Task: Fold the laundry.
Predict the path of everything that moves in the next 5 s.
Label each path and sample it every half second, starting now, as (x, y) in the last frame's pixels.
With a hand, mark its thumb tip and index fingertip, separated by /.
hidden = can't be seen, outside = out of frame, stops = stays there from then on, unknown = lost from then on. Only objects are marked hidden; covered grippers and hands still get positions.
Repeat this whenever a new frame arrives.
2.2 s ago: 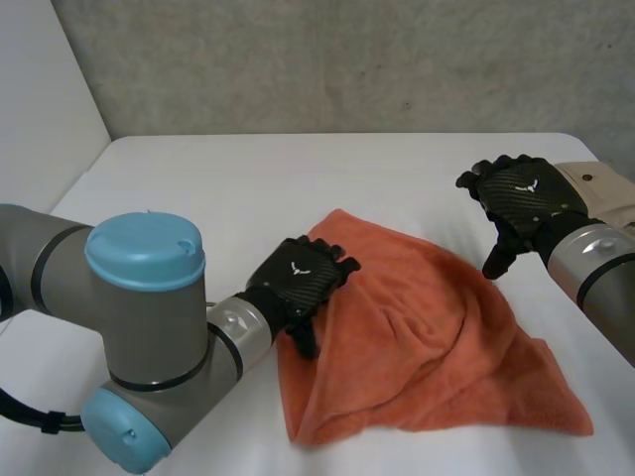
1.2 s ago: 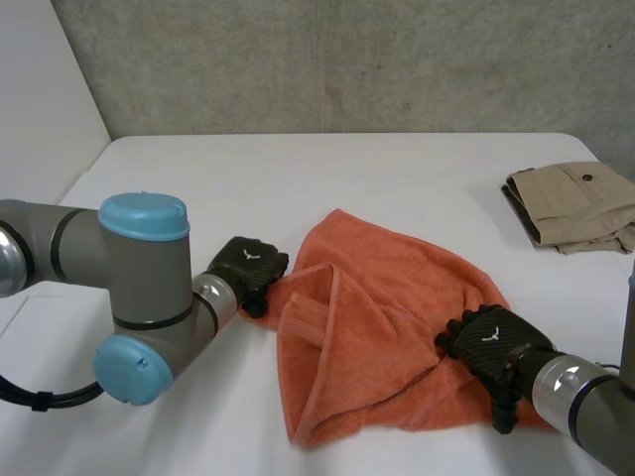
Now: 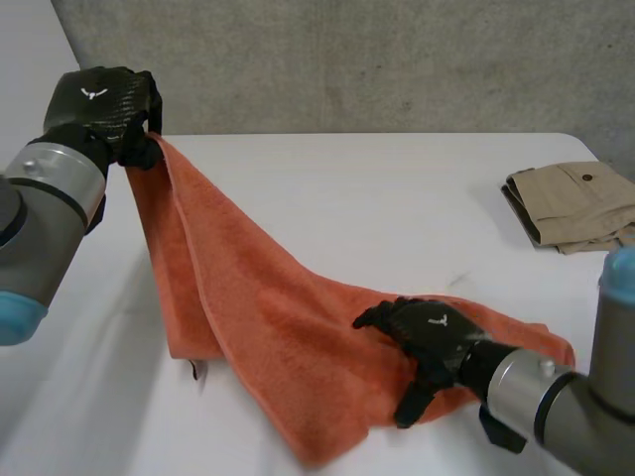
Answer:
orange towel: (313, 322) (318, 306) (362, 253) (357, 291) (322, 276) (329, 266) (336, 257) (342, 248) (357, 248) (322, 104) (327, 238)
left black robot hand: (151, 157)/(155, 134) (151, 152)/(156, 129) (157, 177)/(162, 151) (192, 216)/(197, 195) (174, 158)/(177, 136) (165, 147)/(167, 125) (156, 137)/(157, 114) (148, 126)/(148, 103) (187, 156)/(195, 131) (143, 93)/(147, 64) (138, 169)/(142, 144)
right black robot hand: (403, 422)/(356, 323) (358, 384)/(335, 341) (483, 141)/(457, 95) (446, 246)/(420, 172) (411, 293)/(400, 221) (434, 237)/(422, 182) (456, 182)/(445, 143) (479, 127)/(467, 104) (486, 161)/(458, 127) (446, 127)/(400, 93) (415, 320)/(360, 249)

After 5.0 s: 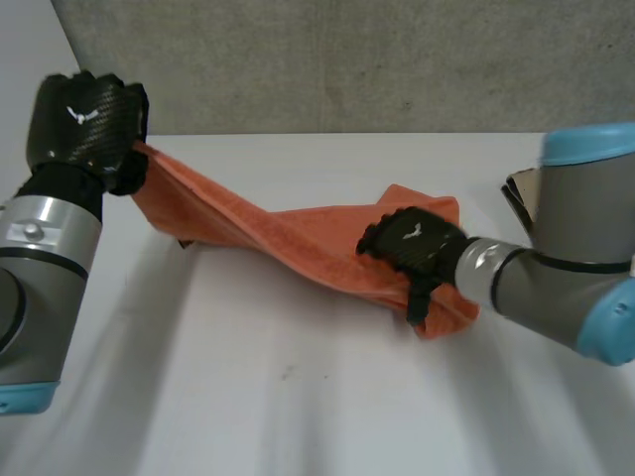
orange towel: (327, 238) (278, 208) (253, 188) (262, 191) (364, 242) (314, 101) (322, 210) (334, 317) (341, 266) stops
left black robot hand: (138, 169)/(142, 144) (134, 63)/(135, 30) (124, 12)/(134, 0) outside (126, 208)/(135, 187) outside (149, 238)/(167, 195) (87, 377)/(137, 326) (158, 240)/(176, 205) (171, 226)/(187, 157) (158, 247)/(171, 162)
right black robot hand: (415, 320)/(360, 249) (491, 353)/(463, 271) (443, 331)/(424, 272) (531, 211)/(514, 190) (567, 204)/(547, 185) outside (500, 235)/(469, 196) (577, 381)/(519, 341) (509, 255)/(485, 227) (522, 232)/(500, 175) (547, 284)/(527, 219)

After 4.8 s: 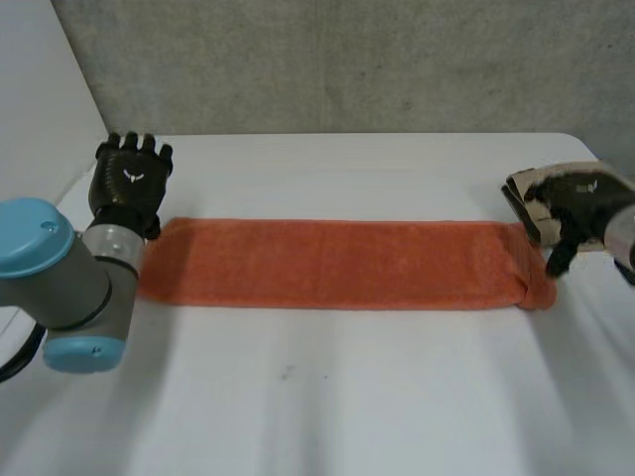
orange towel: (345, 264) (345, 264) (412, 270) (417, 273) (384, 277) (357, 279) (379, 296) (327, 302) (330, 303) (325, 308) (322, 310)
left black robot hand: (153, 234)/(167, 150) (166, 266)/(178, 181) (165, 270)/(177, 184) (161, 267)/(173, 181) (227, 277)/(249, 196) (268, 294)/(297, 219) (252, 311)/(277, 216) (195, 252)/(207, 154) (298, 309)/(322, 219) (277, 273)/(308, 176) (265, 258)/(305, 156)
right black robot hand: (554, 272)/(528, 195) (536, 302)/(526, 254) outside (435, 188)/(395, 146) (436, 268)/(403, 213) (441, 324)/(422, 278) (500, 302)/(469, 259) (308, 361)/(238, 309) (390, 298)/(360, 218) (394, 303)/(362, 215) (373, 346)/(337, 255)

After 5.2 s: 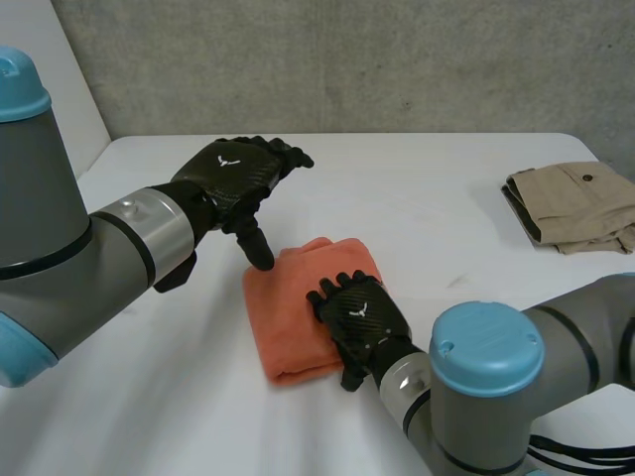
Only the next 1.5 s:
orange towel: (322, 310) (322, 301) (332, 284) (474, 228)
right black robot hand: (349, 386)/(312, 297) (340, 354)/(309, 292) (346, 325)/(323, 275) (490, 249)/(466, 205)

